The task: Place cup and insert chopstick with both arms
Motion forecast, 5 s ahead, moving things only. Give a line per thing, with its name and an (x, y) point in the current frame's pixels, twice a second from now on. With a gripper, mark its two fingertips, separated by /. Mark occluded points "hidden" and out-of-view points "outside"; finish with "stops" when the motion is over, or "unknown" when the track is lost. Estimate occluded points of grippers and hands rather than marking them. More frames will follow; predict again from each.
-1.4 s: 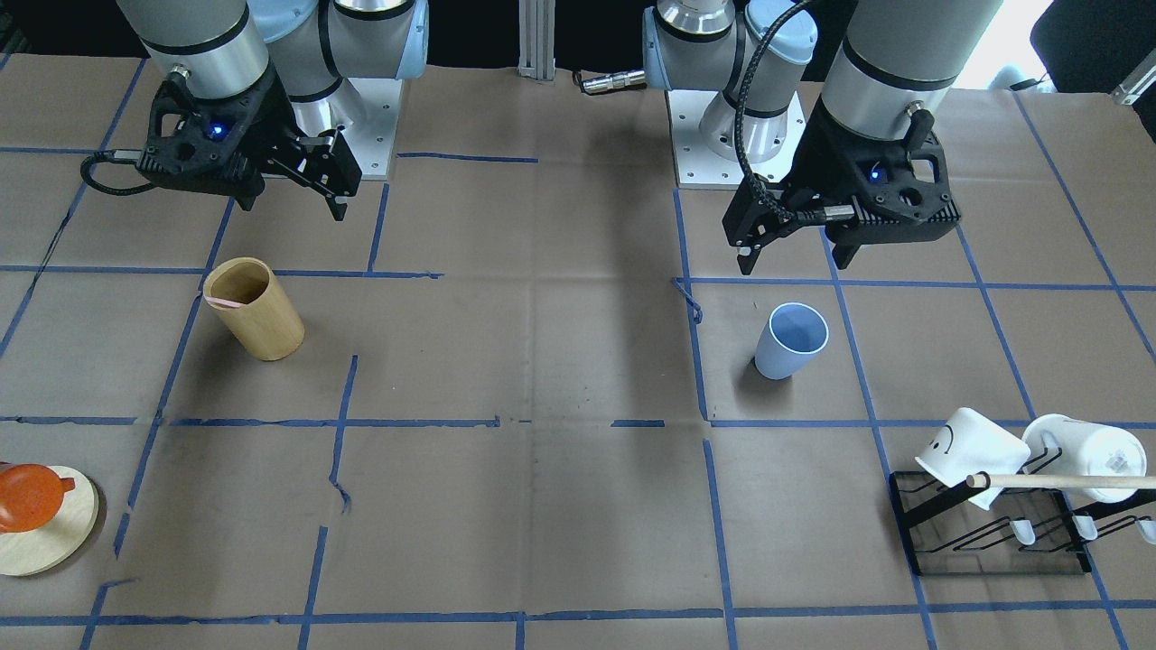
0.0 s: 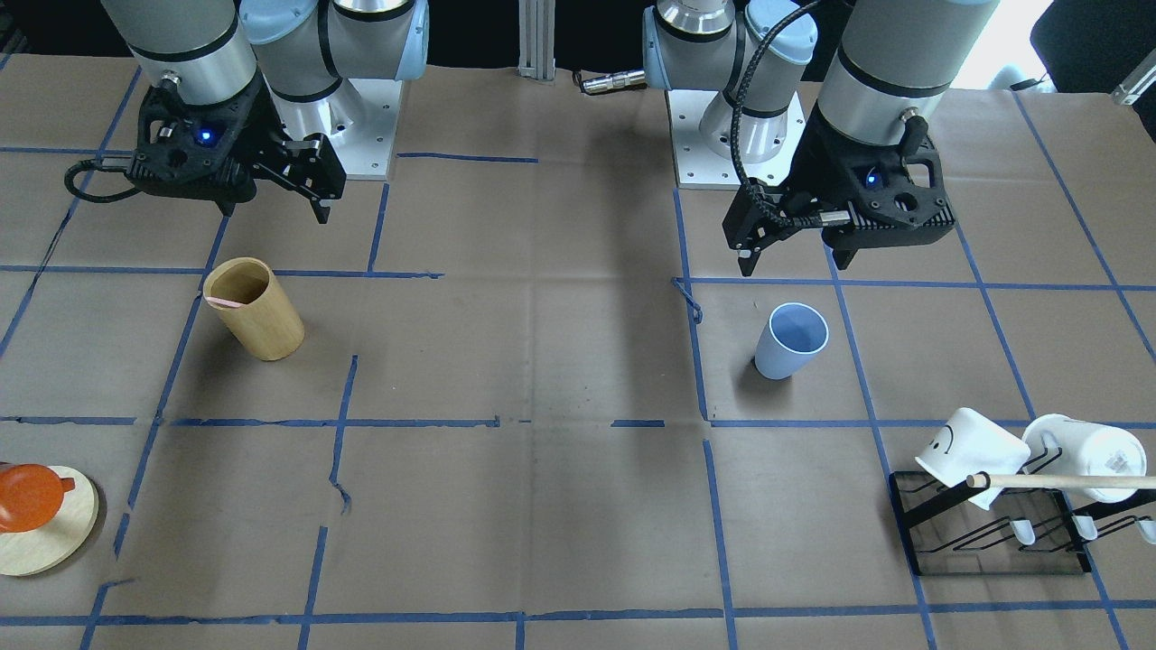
light blue cup: (789, 341) (789, 341) (789, 341) (789, 341) (789, 341) (749, 350) (702, 361) (650, 370) (596, 378) (543, 386) (527, 388)
pink chopstick: (237, 307) (237, 307) (237, 307) (237, 307) (237, 307) (237, 307) (237, 307) (234, 279) (231, 245) (228, 210) (263, 208)
robot's left gripper: (834, 262)/(748, 268) (835, 255)/(750, 260) (841, 274)/(765, 276) (797, 310)/(741, 310) (773, 326)/(729, 325) (759, 332)/(747, 332) (710, 347)/(706, 347) (559, 366)/(555, 367) (514, 377)/(510, 377) (520, 382)/(503, 383) (580, 376)/(505, 379)
robot's right gripper: (304, 224)/(215, 217) (231, 240)/(142, 238) (246, 274)/(164, 274) (262, 290)/(183, 291) (255, 297)/(190, 298) (248, 305)/(185, 305) (226, 310)/(214, 310) (215, 308)/(209, 308) (186, 278)/(180, 278) (177, 216)/(170, 216) (231, 209)/(225, 208)

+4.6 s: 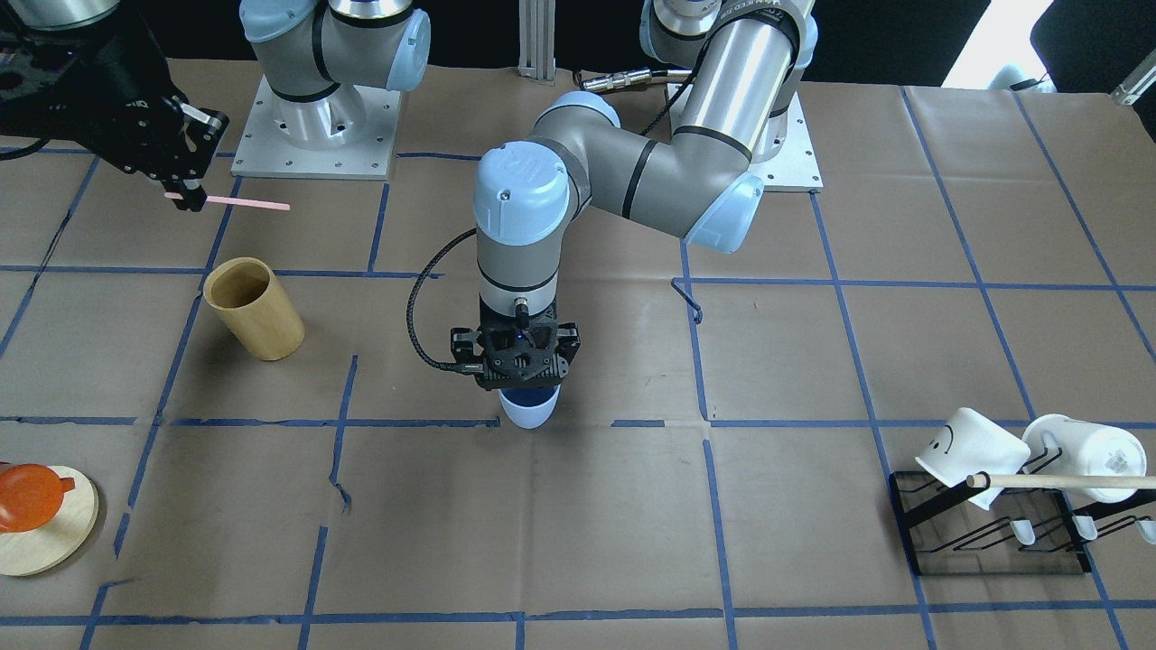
pink chopstick: (228, 200) (273, 214) (309, 235) (336, 251) hidden hidden hidden hidden (520, 401) stops
robot's left gripper: (534, 382)/(497, 384) (607, 365)/(527, 369) (744, 310)/(658, 310) (809, 289)/(722, 287) (815, 287)/(728, 285) stops
robot's right gripper: (192, 210)/(186, 209) (236, 211)/(229, 210) (242, 223)/(235, 222) (347, 280)/(340, 279) (477, 346)/(470, 345) (510, 391)/(504, 390) (510, 410)/(504, 409) (508, 408)/(502, 407) (531, 407)/(476, 394) (485, 333)/(389, 314) (352, 250)/(257, 234)

